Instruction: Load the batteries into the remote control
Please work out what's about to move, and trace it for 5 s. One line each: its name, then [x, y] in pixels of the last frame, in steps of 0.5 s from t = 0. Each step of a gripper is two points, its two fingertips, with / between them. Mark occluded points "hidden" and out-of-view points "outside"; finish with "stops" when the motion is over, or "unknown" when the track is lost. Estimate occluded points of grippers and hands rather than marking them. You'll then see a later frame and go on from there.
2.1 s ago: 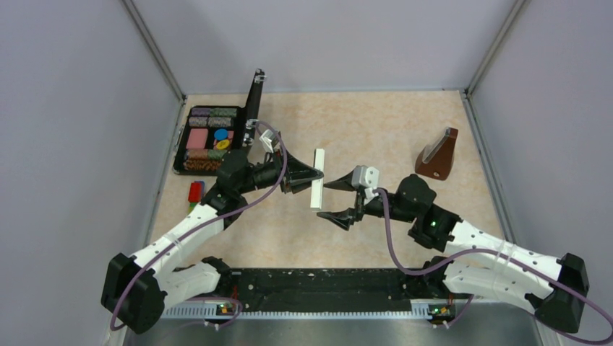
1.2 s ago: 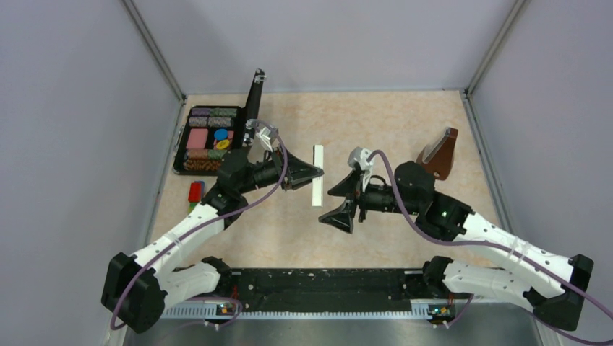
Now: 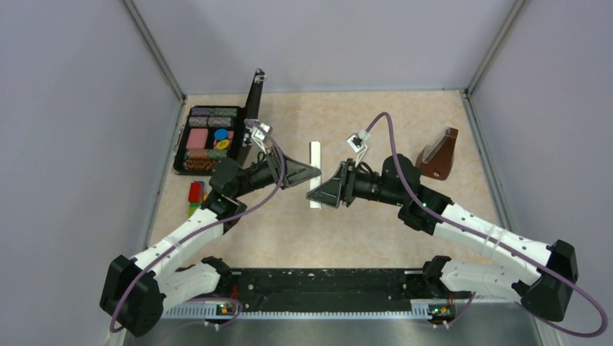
white remote control: [315, 175] [312, 176] [324, 191] [342, 202] hidden hidden [340, 210] stops
robot's left gripper: [320, 171]/[320, 170] [319, 171]/[320, 170] [294, 174]/[308, 168] [276, 189]/[295, 180] [271, 188]/[292, 178] [267, 187]/[288, 175] [281, 188]/[300, 178] [313, 184]/[328, 181] [322, 197]/[336, 195] [322, 199]/[334, 198] [323, 200]/[332, 200]
robot's right gripper: [307, 194]/[313, 190] [307, 193]/[310, 192] [323, 207]/[329, 205] [345, 220]/[352, 217] [345, 226]/[352, 222] [340, 228]/[352, 220] [338, 221]/[357, 214] [354, 227]/[371, 233] [352, 226]/[362, 232] [352, 229]/[356, 232] [351, 230]/[354, 233]

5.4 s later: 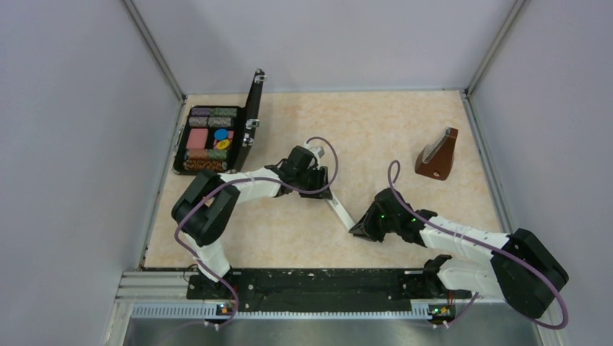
white remote control: [340, 211] [338, 211] [338, 211] [338, 212] [341, 209] [345, 207] [345, 207] [345, 207] [341, 207] [322, 204] [302, 186]
robot's left gripper: [321, 197]/[331, 197] [328, 192]/[332, 193] [332, 191]/[334, 192] [335, 191]/[336, 191] [335, 189]/[336, 189] [337, 169]/[339, 169] [319, 176]/[323, 175] [285, 179]/[298, 174] [277, 183]/[292, 177] [286, 192]/[299, 186] [275, 175]/[288, 172]
robot's right gripper: [351, 230]/[354, 233] [350, 230]/[352, 231] [349, 231]/[350, 232] [347, 232]/[348, 233] [349, 230]/[351, 232] [350, 216]/[359, 222] [344, 209]/[364, 208] [344, 220]/[358, 214] [348, 218]/[354, 215] [324, 219]/[331, 217] [300, 201]/[305, 202]

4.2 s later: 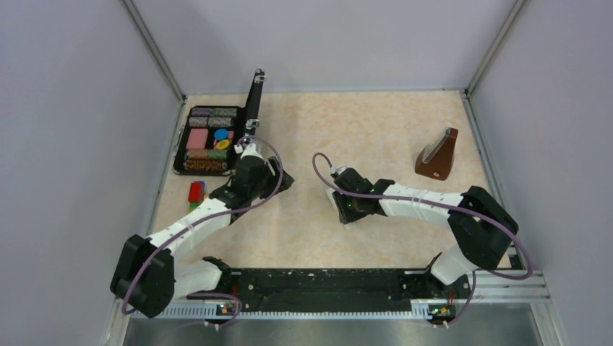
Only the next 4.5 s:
white remote control: [338, 206] [309, 202] [296, 173] [289, 156] [290, 158] [293, 160] [288, 181] [285, 203] [284, 208] [284, 208]
robot's left gripper: [277, 186]/[292, 179] [283, 185]/[297, 180] [273, 166]/[285, 163] [286, 159]/[294, 156] [291, 156]/[293, 154] [292, 157]/[294, 155] [284, 180]/[291, 177] [280, 207]/[289, 207] [272, 208]/[298, 207] [252, 198]/[279, 195]
robot's right gripper: [342, 219]/[349, 216] [311, 212]/[317, 212] [294, 179]/[298, 180] [291, 170]/[293, 172] [292, 173]/[294, 175] [295, 174]/[302, 183] [317, 188]/[336, 196] [336, 195]/[360, 202] [342, 194]/[366, 202] [377, 191]/[403, 199]

